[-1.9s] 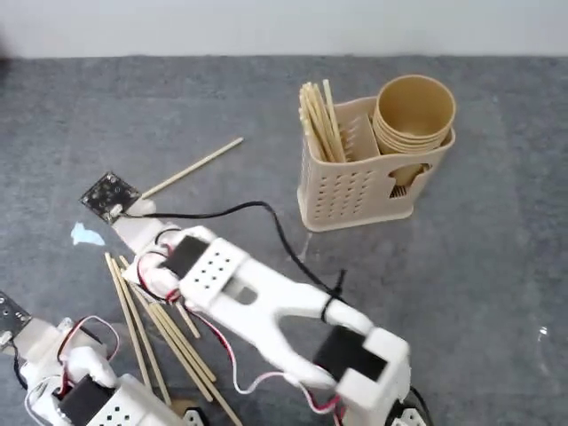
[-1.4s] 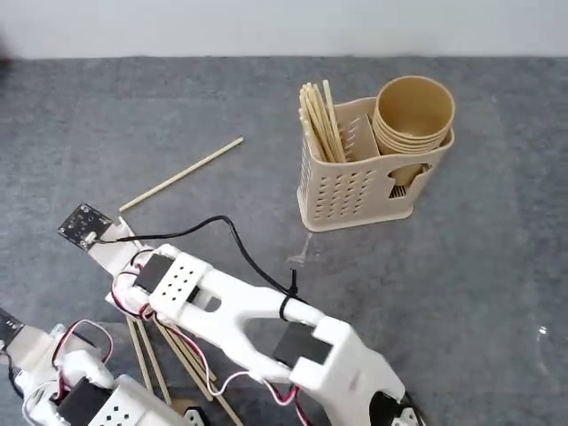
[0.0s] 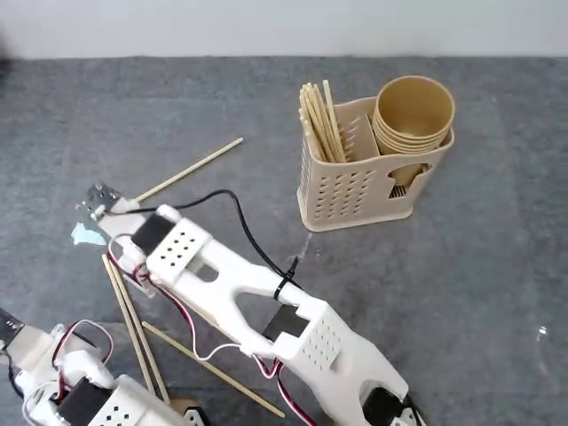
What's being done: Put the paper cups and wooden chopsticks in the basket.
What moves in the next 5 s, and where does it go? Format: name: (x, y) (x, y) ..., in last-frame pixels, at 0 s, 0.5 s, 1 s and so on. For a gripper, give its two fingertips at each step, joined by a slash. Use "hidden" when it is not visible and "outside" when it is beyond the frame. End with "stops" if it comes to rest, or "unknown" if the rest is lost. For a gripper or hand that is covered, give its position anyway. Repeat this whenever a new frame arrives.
wooden chopstick: (187, 302) (177, 240) (234, 199) (296, 153) (335, 133) (366, 125) (370, 160) (371, 141) (365, 71) (354, 72) (345, 107)
wooden chopstick: (186, 305) (177, 243) (232, 202) (293, 155) (331, 136) (363, 127) (366, 162) (367, 143) (362, 73) (351, 74) (342, 108)
right gripper: (162, 287)/(167, 280) (147, 217)/(154, 210) (200, 164)/(211, 156) (259, 98)/(275, 86) (307, 77)/(323, 69) (347, 68)/(363, 64) (351, 105)/(367, 101) (357, 94)/(373, 91) (359, 32)/(374, 30) (332, 31)/(348, 29) (279, 72)/(300, 67)

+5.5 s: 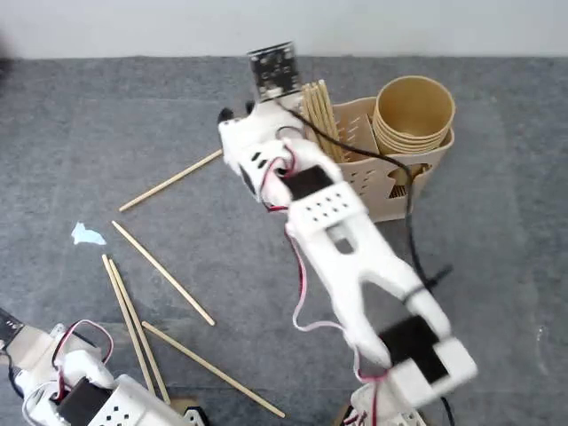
wooden chopstick: (181, 175) (181, 175) (181, 175) (181, 175) (181, 175) (180, 174) (184, 179) (185, 180) (189, 185) (193, 189) (195, 191)
right gripper: (225, 113)/(253, 106) (220, 131)/(247, 124) (214, 150)/(240, 142) (210, 160)/(235, 149) (206, 167)/(229, 153) (195, 178)/(217, 162) (201, 186)/(221, 170) (200, 184)/(221, 168) (203, 186)/(224, 170) (205, 184)/(225, 168) (209, 186)/(229, 170)

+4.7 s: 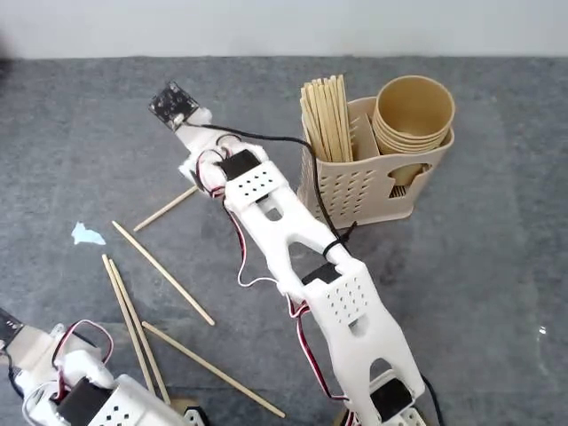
wooden chopstick: (193, 189) (196, 193) (226, 232) (229, 235) (235, 246) (235, 246) (235, 245) (236, 246) (229, 247) (201, 219) (223, 182)
wooden chopstick: (163, 272) (163, 272) (162, 274) (161, 275) (158, 278) (152, 283) stops
right gripper: (203, 179)/(224, 163) (213, 190)/(233, 175) (234, 225)/(252, 210) (241, 227)/(260, 212) (253, 253)/(268, 236) (238, 254)/(247, 229) (231, 256)/(238, 229) (231, 255)/(235, 237) (224, 253)/(226, 243) (205, 223)/(206, 216) (231, 191)/(236, 184)

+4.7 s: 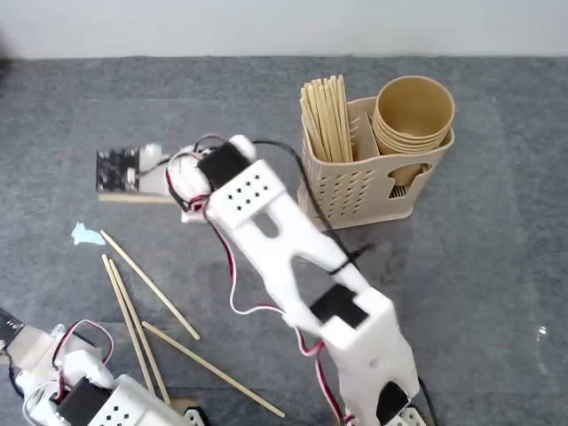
wooden chopstick: (186, 201) (248, 170) (310, 138) (326, 110) (342, 82) (352, 135) (360, 137) stops
left gripper: (67, 408)/(77, 400) (67, 408)/(77, 400) (67, 408)/(77, 400) (67, 408)/(77, 400) (67, 408)/(77, 400) (67, 409)/(77, 401) (62, 416)/(72, 408) (60, 419)/(70, 412) stops
right gripper: (195, 204)/(196, 197) (255, 183)/(262, 176) (314, 162)/(328, 154) (324, 115)/(337, 111) (335, 68)/(346, 67) (333, 94)/(365, 90) (266, 162)/(306, 149) (207, 220)/(242, 201) (149, 275)/(176, 252) (131, 298)/(157, 274) (127, 309)/(152, 284)

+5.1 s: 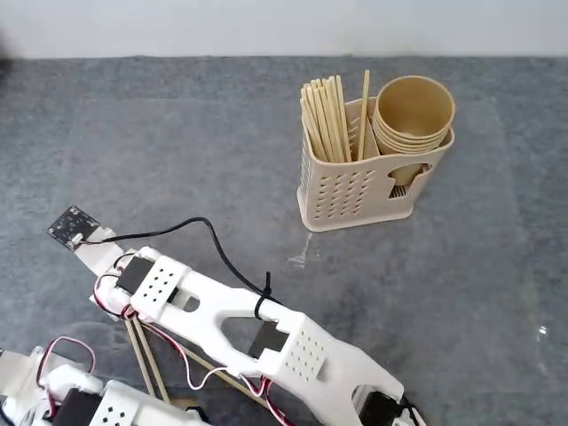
wooden chopstick: (130, 326) (136, 326) (137, 326) (149, 317) (160, 311) (164, 314) (168, 316) (170, 316) (177, 304) (178, 292) (153, 255)
wooden chopstick: (140, 331) (147, 326) (151, 326) (162, 321) (171, 318) (177, 321) (182, 324) (184, 324) (190, 311) (191, 299) (166, 264)
wooden chopstick: (150, 285) (151, 284) (155, 280) (156, 279) (157, 278) (159, 276) (160, 275) (163, 271) stops
wooden chopstick: (213, 369) (215, 367) (216, 367) (222, 363) (226, 359) (227, 359) (227, 359) (229, 359) (239, 345) (245, 335) (245, 335)
right gripper: (128, 310)/(153, 285) (144, 296)/(166, 272) (134, 319)/(155, 295) (143, 312)/(164, 287) (151, 306)/(171, 280) (153, 304)/(172, 279) (154, 303)/(173, 277) (161, 313)/(176, 289) (167, 302)/(175, 289) (164, 288)/(168, 281) (130, 241)/(136, 233)

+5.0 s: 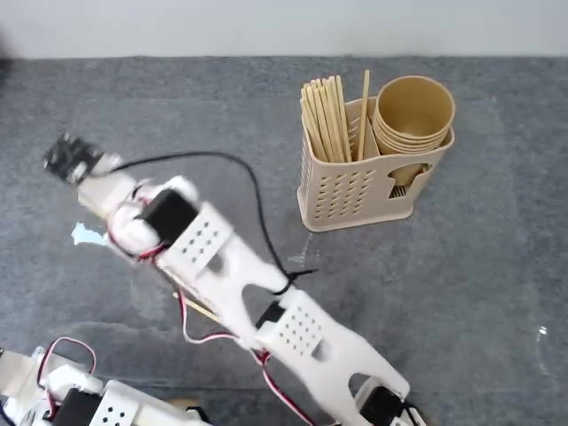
wooden chopstick: (153, 255) (242, 152) (319, 76) (364, 60) (390, 66) (399, 98) (380, 79) (361, 50) (339, 136) (338, 139) (337, 141)
wooden chopstick: (166, 264) (252, 165) (325, 93) (367, 80) (390, 87) (399, 123) (379, 102) (360, 66) (350, 133) (350, 136) (351, 138)
right gripper: (130, 241)/(136, 233) (206, 111)/(218, 104) (282, 20)/(299, 15) (347, 9)/(364, 8) (386, 21)/(404, 19) (396, 53)/(414, 52) (378, 43)/(394, 42) (364, 9)/(378, 9) (360, 45)/(397, 38) (320, 146)/(356, 132) (269, 257)/(302, 237)

